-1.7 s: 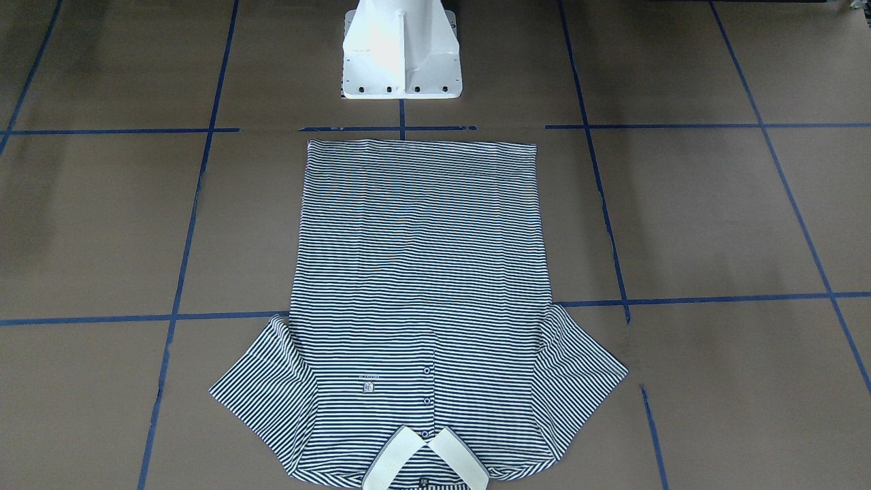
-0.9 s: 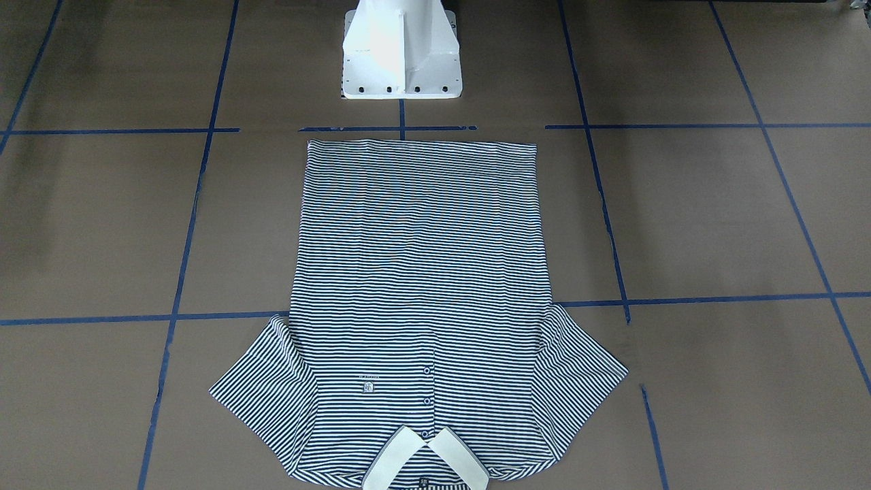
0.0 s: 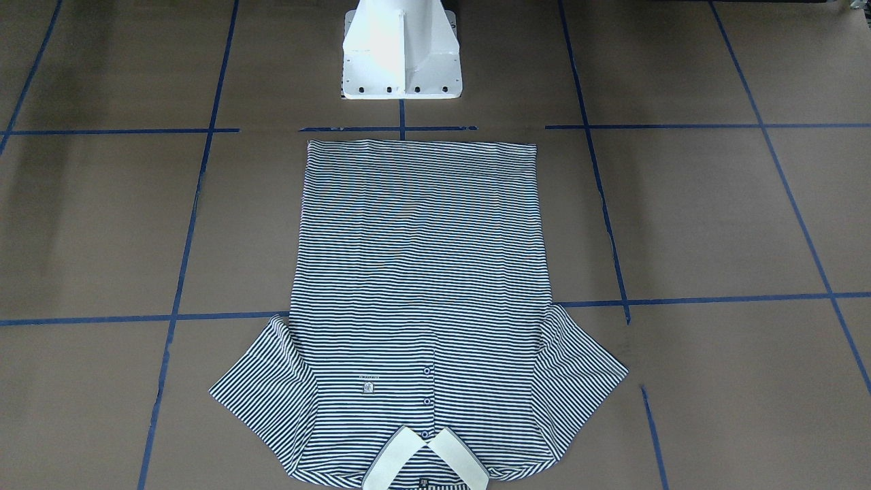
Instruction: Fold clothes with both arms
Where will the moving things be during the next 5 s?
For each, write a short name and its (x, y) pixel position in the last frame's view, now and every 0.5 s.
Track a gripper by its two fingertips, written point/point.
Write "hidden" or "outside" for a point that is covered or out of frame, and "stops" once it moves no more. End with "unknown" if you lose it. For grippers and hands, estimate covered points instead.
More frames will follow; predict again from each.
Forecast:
robot's right gripper: outside (91, 314)/(34, 323) (206, 376)/(158, 378) (227, 382)/(186, 383) (234, 386)/(197, 387) (237, 389)/(203, 389) (234, 390)/(205, 390) (228, 392)/(223, 392) (253, 395)/(252, 395) (324, 381)/(324, 381) (351, 375)/(350, 375)

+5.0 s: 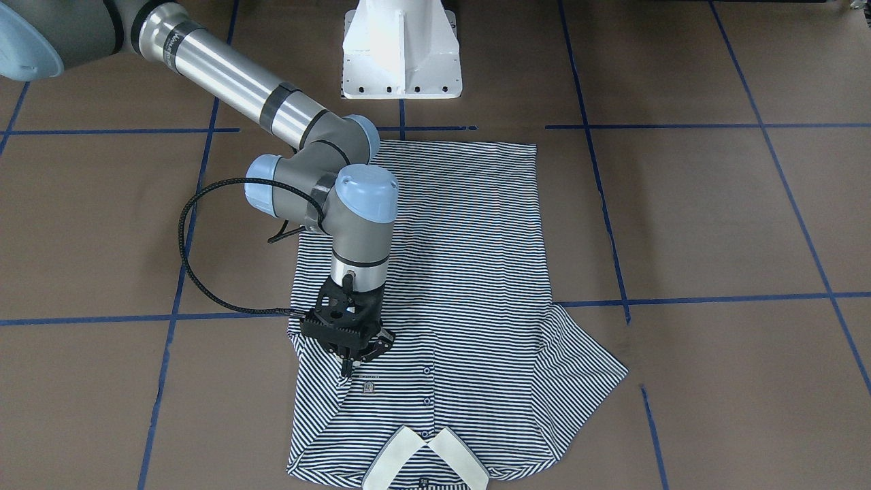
robot's left gripper: outside outside outside (824, 285)/(766, 250) (725, 313)/(680, 300) (662, 366)/(628, 363) (640, 374)/(611, 373) (635, 373)/(608, 372) (624, 374)/(616, 373) (603, 375)/(602, 375) (520, 364)/(519, 364)
robot's right gripper: (351, 375)/(350, 375) (381, 373)/(356, 367) (379, 383)/(319, 379) (264, 372)/(198, 380) (162, 336)/(93, 351) (153, 332)/(84, 347) stops

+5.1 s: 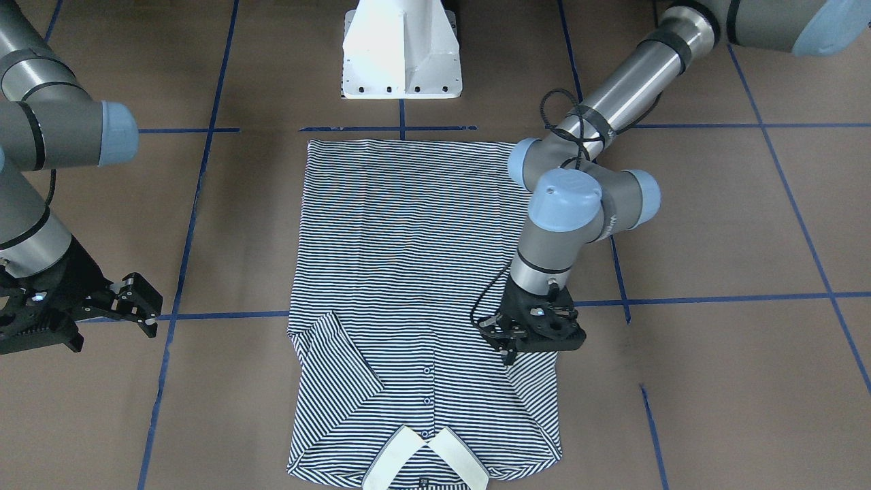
robot's left gripper: (499, 360)/(499, 360) (483, 354)/(476, 354) (501, 339)/(458, 334) (529, 295)/(478, 285) (560, 233)/(512, 220) (571, 173)/(539, 167) (550, 157)/(529, 157) (542, 155)/(523, 155) stops
robot's right gripper: (153, 334)/(84, 348) (154, 334)/(86, 347) (177, 323)/(111, 336) (268, 257)/(212, 265) (325, 172)/(280, 174) (337, 124)/(305, 120) stops

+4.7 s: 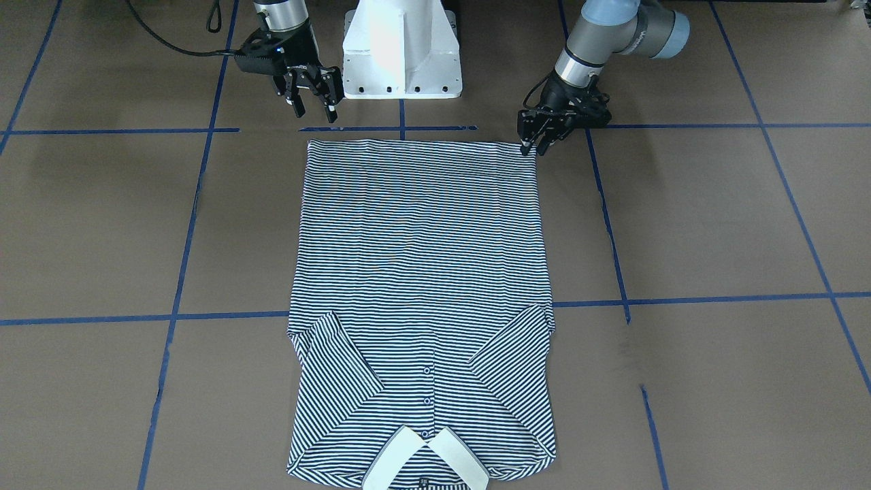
striped polo shirt: (422, 317) (422, 317) (422, 317) (422, 317) (422, 317) (422, 317) (422, 317) (422, 317) (422, 317) (414, 259) (406, 202)
robot's left gripper: (537, 154)/(522, 154) (535, 152)/(521, 152) (527, 152)/(526, 152) (522, 149)/(522, 149) (516, 148)/(516, 148) (516, 147)/(515, 147) (515, 146)/(514, 146) (514, 146)/(514, 146) (513, 145)/(513, 145) (504, 97)/(504, 97) outside
robot's right gripper: (334, 122)/(305, 117) (334, 122)/(304, 117) (335, 122)/(304, 118) (336, 130)/(309, 124) (327, 141)/(308, 136) (325, 145)/(306, 139) (324, 146)/(307, 142) (323, 148)/(309, 143) (317, 147)/(316, 147) (304, 105)/(303, 105) (269, 25)/(269, 25)

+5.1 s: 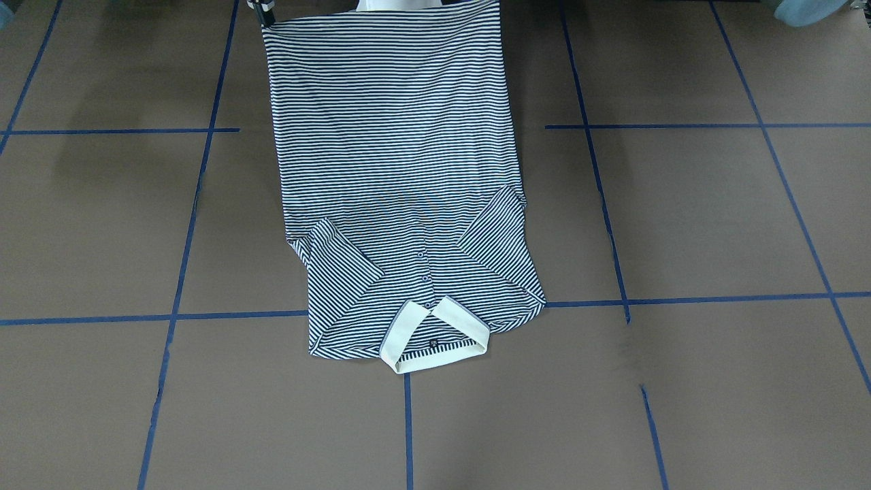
striped polo shirt: (404, 185) (409, 217) (414, 249) (417, 268) stops
robot's left gripper: (495, 1)/(494, 1) (508, 59)/(507, 59) (531, 139)/(531, 139) (555, 240)/(555, 240) (567, 286)/(567, 286) (565, 288)/(564, 288) (546, 279)/(546, 279) (560, 272)/(540, 270) (592, 241)/(543, 233) (580, 213)/(542, 206) (535, 195)/(509, 191)
robot's right gripper: (271, 27)/(270, 27) (269, 72)/(268, 72) (283, 174)/(282, 174) (295, 263)/(294, 263) (303, 306)/(303, 306) (300, 318)/(299, 318) (298, 320)/(298, 320) (303, 326)/(284, 319) (289, 308)/(238, 299) (282, 304)/(230, 296) (280, 304)/(228, 296)

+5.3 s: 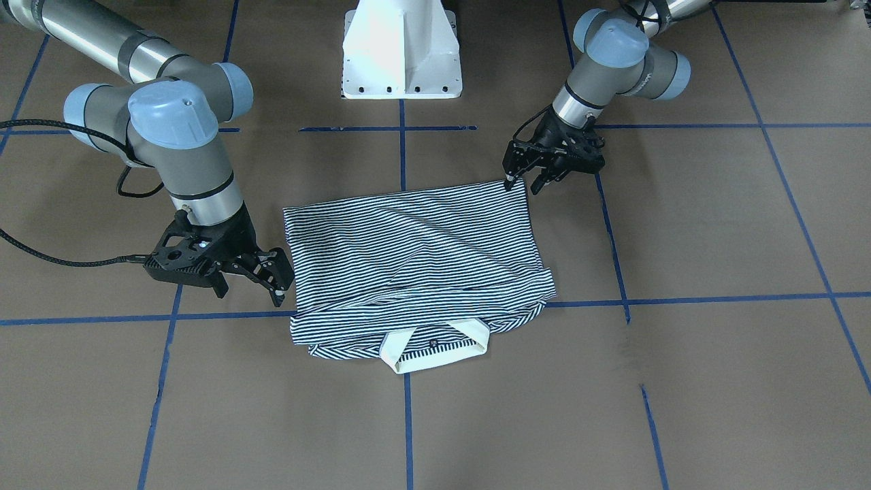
striped polo shirt: (418, 272) (418, 272) (422, 274) (436, 282) (449, 290) (466, 304) (488, 328) (509, 352) (519, 362) stops
robot's left gripper: (530, 192)/(505, 188) (525, 191)/(506, 188) (517, 190)/(516, 190) (522, 192)/(521, 191) (562, 226)/(561, 226) (608, 338)/(607, 338) (661, 433)/(659, 433) (699, 430)/(660, 429) (705, 411)/(645, 405) stops
robot's right gripper: (279, 304)/(227, 296) (275, 305)/(223, 296) (274, 305)/(223, 296) (273, 304)/(222, 296) (274, 304)/(223, 295) (275, 304)/(224, 295) (277, 304)/(226, 295) (286, 304)/(235, 295) (360, 352)/(312, 335) (421, 362)/(374, 345) (423, 355)/(391, 344)

